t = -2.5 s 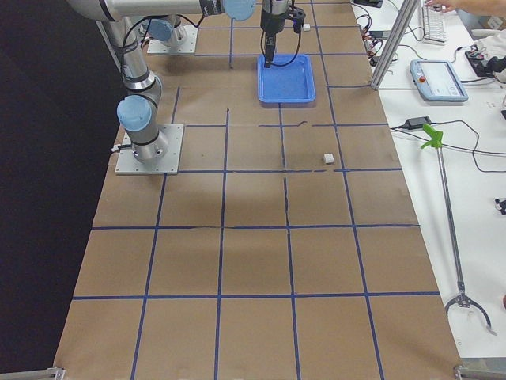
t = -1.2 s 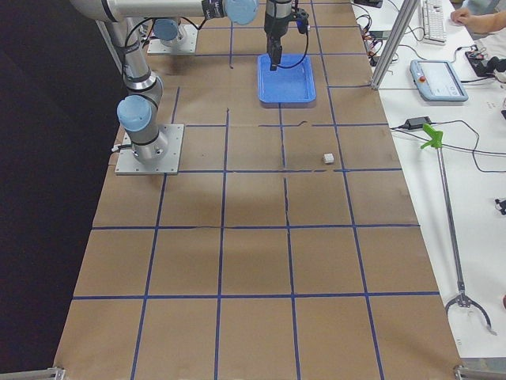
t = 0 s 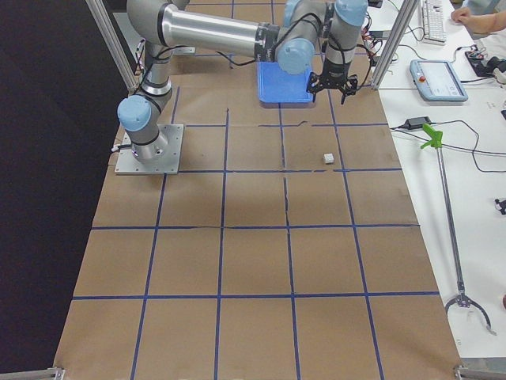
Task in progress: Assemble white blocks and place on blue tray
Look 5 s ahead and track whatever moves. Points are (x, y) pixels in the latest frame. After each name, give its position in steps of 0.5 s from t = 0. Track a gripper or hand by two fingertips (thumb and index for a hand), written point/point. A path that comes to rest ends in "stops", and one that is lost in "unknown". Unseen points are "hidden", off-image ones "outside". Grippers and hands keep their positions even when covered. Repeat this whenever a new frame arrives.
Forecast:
white block: hidden (307, 27) (307, 27) (306, 26) (304, 24) (300, 40) (296, 54) (291, 64) (285, 74) (282, 78) (282, 78)
robot's left gripper: (298, 6)/(300, 15) (308, 16)/(309, 25) (306, 24)/(307, 32) (305, 26)/(305, 30) (303, 25)/(302, 28) (301, 44)/(297, 47) (293, 62)/(287, 64) (289, 72)/(282, 72) (285, 77)/(279, 77) (290, 75)/(277, 76) (293, 56)/(276, 57)
robot's right gripper: (312, 98)/(338, 101) (329, 122)/(353, 120) (325, 142)/(347, 140) (317, 153)/(338, 152) (318, 161)/(338, 160) (319, 162)/(339, 160) (320, 160)/(337, 159) (324, 160)/(334, 159) (327, 158)/(335, 157) (328, 146)/(336, 145) (312, 125)/(321, 125)

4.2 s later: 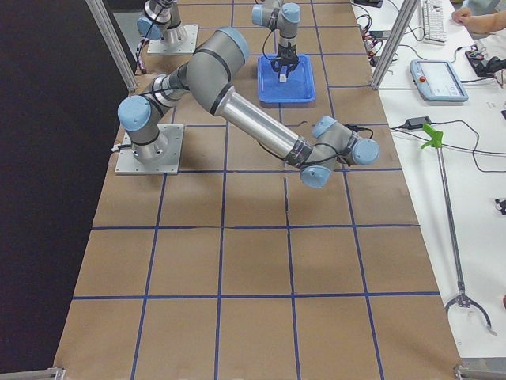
human hand: (457, 17)/(451, 18) (457, 17)/(451, 18) (457, 17)/(451, 18) (457, 17)/(451, 18) (449, 18)/(443, 20) (437, 19)/(430, 22) (425, 20)/(416, 24) outside outside outside outside
robot's left gripper: (285, 77)/(279, 77) (293, 70)/(276, 71) (292, 43)/(274, 44) (284, 16)/(268, 19) outside/(268, 2) outside outside outside outside outside outside
robot's right gripper: (328, 155)/(336, 154) (324, 139)/(332, 138) (305, 113)/(313, 114) (298, 92)/(306, 93) (289, 81)/(296, 81) (281, 87)/(288, 87) (279, 86)/(286, 86) stops

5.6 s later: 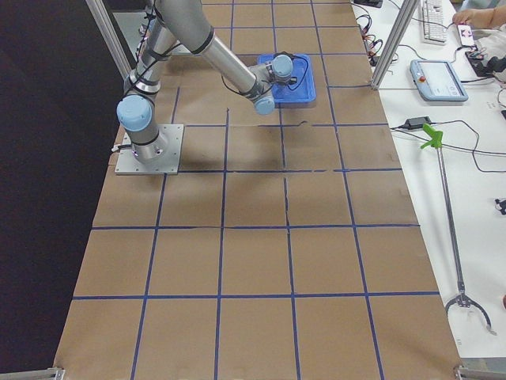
human hand: (459, 21)/(453, 21) (464, 25)/(457, 25) (469, 28)/(460, 29) (468, 25)/(460, 26) (465, 19)/(458, 18) (463, 14)/(457, 13) (464, 15)/(459, 15) stops
robot's right gripper: (278, 84)/(285, 84) (278, 84)/(284, 84) (278, 84)/(284, 84) (278, 83)/(284, 84) (278, 84)/(284, 84) (277, 84)/(285, 84) (276, 82)/(285, 83) (275, 79)/(291, 81) (279, 70)/(297, 74) (281, 69)/(297, 80) (277, 68)/(287, 84)

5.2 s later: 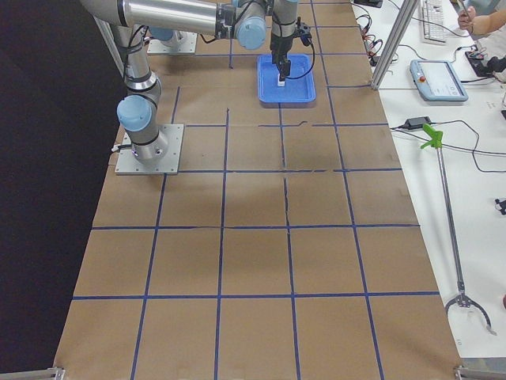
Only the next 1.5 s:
robot's right gripper: (275, 65)/(282, 81) (269, 53)/(270, 70) stops

